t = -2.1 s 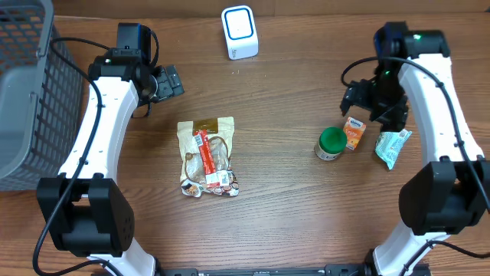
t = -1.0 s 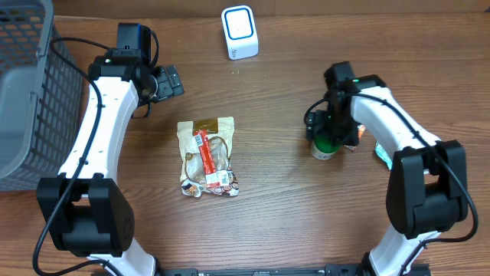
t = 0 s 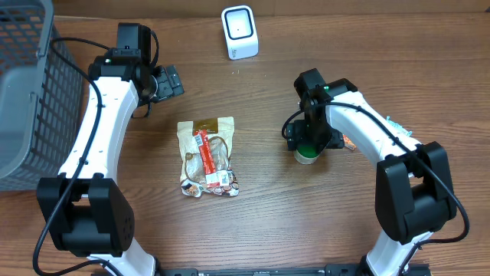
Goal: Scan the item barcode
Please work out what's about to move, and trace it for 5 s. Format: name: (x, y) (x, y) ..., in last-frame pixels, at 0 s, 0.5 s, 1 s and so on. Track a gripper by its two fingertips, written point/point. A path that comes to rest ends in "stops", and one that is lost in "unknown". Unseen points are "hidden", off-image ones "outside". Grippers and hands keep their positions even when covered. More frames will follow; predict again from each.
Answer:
jar with green lid: (308, 148) (305, 143) (302, 134) (305, 134) stops
robot's right gripper: (294, 148)/(326, 146) (293, 139)/(316, 139) (287, 132)/(317, 133) (294, 134)/(321, 134) (293, 134)/(327, 133) (294, 135)/(328, 134) (294, 135)/(328, 133) (294, 135)/(328, 133) (294, 135)/(328, 133) (294, 135)/(328, 133) (291, 129)/(325, 128)

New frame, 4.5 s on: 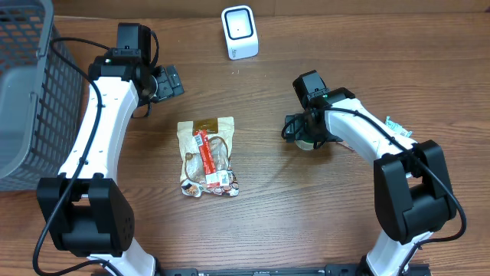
jar with green lid: (307, 134) (307, 134) (307, 134) (307, 134) (307, 134) (307, 134) (304, 122) (278, 63) (253, 5) (249, 7) (244, 8)
robot's right gripper: (294, 135)/(328, 133) (291, 129)/(325, 128) (291, 128)/(325, 128) (295, 132)/(324, 131) (294, 140)/(329, 139) (294, 136)/(325, 135) (298, 125)/(320, 124) (272, 63)/(295, 68) outside/(270, 2) outside outside/(254, 2)

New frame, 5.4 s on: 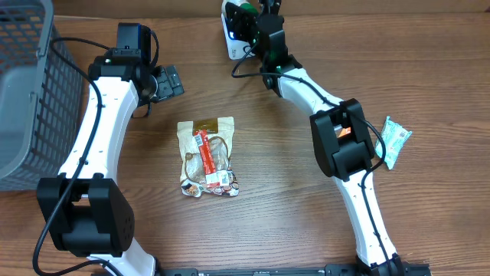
jar with green lid: (240, 10) (247, 10) (255, 9) (300, 83) (335, 124) (349, 132) stops
small orange packet: (351, 133) (351, 133) (351, 133) (351, 133) (361, 134) (368, 135) stops
robot's right gripper: (231, 5)/(247, 9) (229, 2)/(245, 6) (251, 2)/(270, 11) (296, 90)/(317, 95) (330, 124)/(351, 129) (340, 127)/(368, 136) (341, 118)/(377, 129) (361, 70)/(404, 89) stops

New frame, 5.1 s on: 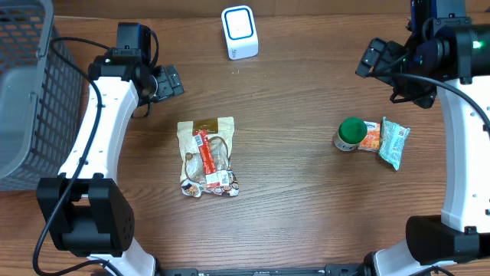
robot's right gripper: (362, 69)/(404, 89) (362, 69)/(404, 89) (362, 67)/(404, 87) (362, 60)/(403, 81) (336, 68)/(373, 90) (256, 106)/(281, 114) (207, 140)/(217, 140) (190, 152)/(201, 150) (198, 163)/(213, 160) (204, 167)/(218, 164) (206, 169)/(220, 166)

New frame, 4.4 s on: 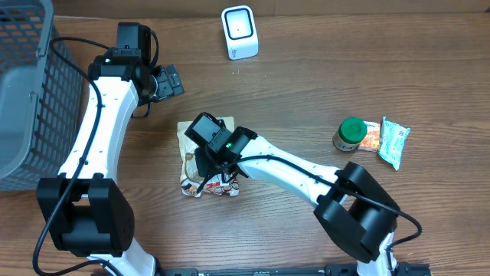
red stick packet: (207, 159) hidden hidden hidden hidden hidden hidden (233, 96) (246, 61) (252, 34) (257, 7)
robot's right gripper: (202, 165)/(217, 162) (206, 169)/(220, 166) (212, 172)/(222, 170) (214, 172)/(221, 171) (218, 174)/(221, 173) (221, 174)/(221, 174) (231, 160)/(231, 160) (240, 110)/(240, 110) (268, 85)/(268, 85) (268, 75)/(268, 75) (266, 12)/(266, 12)

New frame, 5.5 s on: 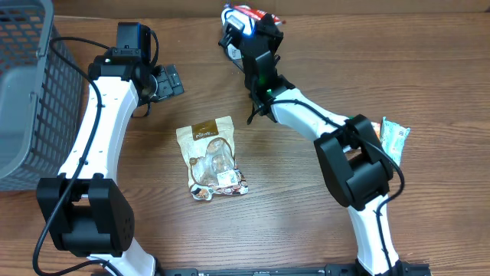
red stick packet: (256, 15) (250, 43) (250, 30) (257, 32) (260, 34) (265, 39) (268, 42) hidden (320, 154) stops
robot's right gripper: (269, 17)/(269, 17) (261, 43)/(261, 43) (262, 31)/(262, 31) (268, 35)/(268, 35) (270, 38)/(270, 38) (252, 40)/(252, 40) (285, 67)/(285, 67) (310, 137)/(322, 133) (269, 133)/(293, 134) (209, 137)/(233, 137) (230, 148)/(260, 149)

